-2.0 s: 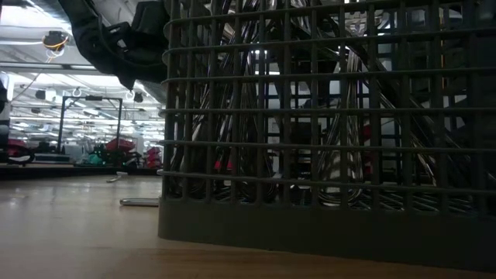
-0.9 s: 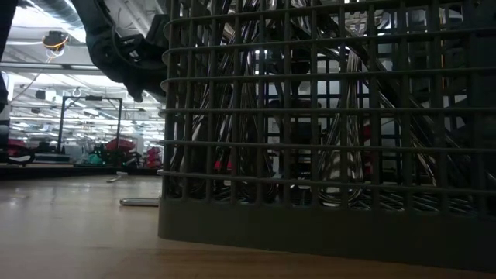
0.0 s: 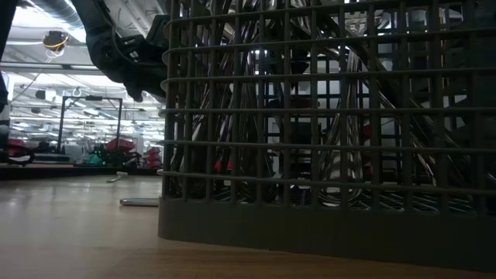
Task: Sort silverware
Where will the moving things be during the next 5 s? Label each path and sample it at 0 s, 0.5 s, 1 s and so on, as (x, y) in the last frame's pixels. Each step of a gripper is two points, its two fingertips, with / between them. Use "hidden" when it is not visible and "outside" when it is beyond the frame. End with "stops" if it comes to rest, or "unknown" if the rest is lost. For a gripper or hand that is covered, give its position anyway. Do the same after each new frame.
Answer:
robot's left gripper: (257, 114)/(257, 114) (257, 114)/(257, 113) (257, 114)/(258, 113) (262, 101)/(263, 99) (267, 73)/(268, 70) (267, 69)/(268, 67) (268, 69)/(268, 67) (267, 54)/(268, 51) (268, 55)/(268, 52) (267, 42)/(268, 38) (267, 40)/(268, 37)
robot's right gripper: (279, 97)/(277, 98) (302, 88)/(299, 89) (320, 30)/(318, 32) (334, 19)/(333, 22) (324, 64)/(324, 66) (331, 73)/(331, 75) (332, 72)/(332, 75) (324, 49)/(324, 53) (323, 36)/(322, 44) (311, 10)/(309, 23) outside/(300, 12)

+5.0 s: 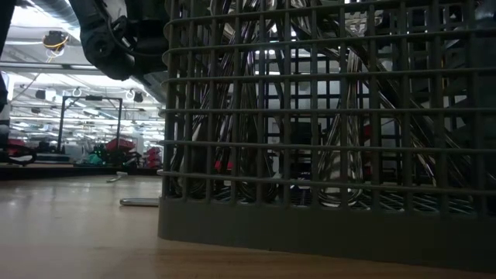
robot's left gripper: (267, 40)/(268, 37) (267, 41)/(268, 38) (268, 43)/(268, 40) (268, 45)/(268, 38) (268, 51)/(269, 42) (268, 59)/(269, 51) stops
robot's right gripper: outside/(300, 12) outside/(285, 3) (285, 1)/(285, 2) outside outside outside outside outside outside outside outside

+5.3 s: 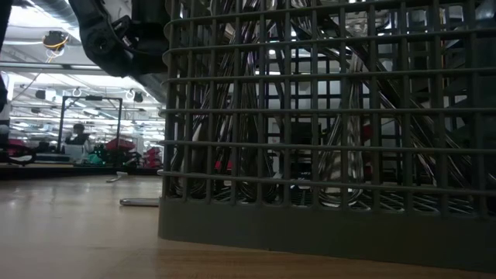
robot's left gripper: (266, 59)/(268, 51) (202, 93)/(207, 84) (113, 132)/(124, 129) (109, 157)/(120, 157) (111, 172)/(122, 173) (116, 173)/(127, 173) (116, 173)/(123, 173) (113, 176)/(119, 177) (127, 174)/(127, 174) (202, 113)/(202, 113) outside

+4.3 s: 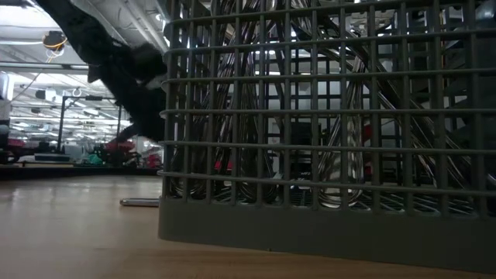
silver metal utensil: hidden hidden hidden hidden (225, 69) (220, 82) (219, 87) (219, 87) (222, 90) stops
robot's left gripper: (170, 151)/(170, 151) (231, 36)/(231, 36) outside outside outside outside outside outside outside outside outside

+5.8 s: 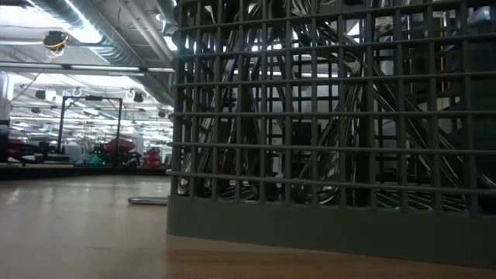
robot's left gripper: outside (215, 40)/(217, 34) (191, 141)/(191, 141) (210, 159)/(210, 158) (217, 157)/(217, 156) (238, 148)/(238, 147) (248, 173)/(248, 171) (240, 194)/(240, 196) (237, 195)/(238, 195) (245, 163)/(245, 163) (251, 118)/(252, 117)
robot's right gripper: outside outside (323, 47)/(321, 51) (326, 55)/(324, 59) (336, 81)/(333, 85) (335, 106)/(332, 108) (337, 111)/(334, 112) (337, 111)/(334, 111) (337, 111)/(334, 112) (337, 111)/(334, 111) (334, 107)/(330, 108)

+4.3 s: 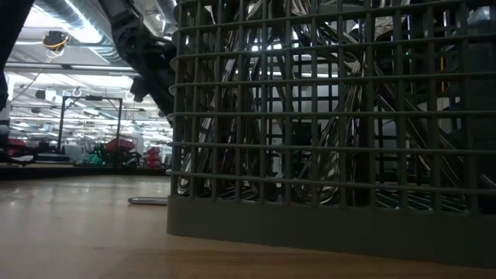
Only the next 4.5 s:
robot's left gripper: (238, 185)/(238, 185) (249, 136)/(250, 136) (255, 83)/(256, 83) outside outside outside outside outside outside outside
robot's right gripper: (337, 111)/(334, 112) (337, 110)/(333, 111) (315, 87)/(313, 88) (297, 25)/(295, 31) outside outside outside outside outside outside

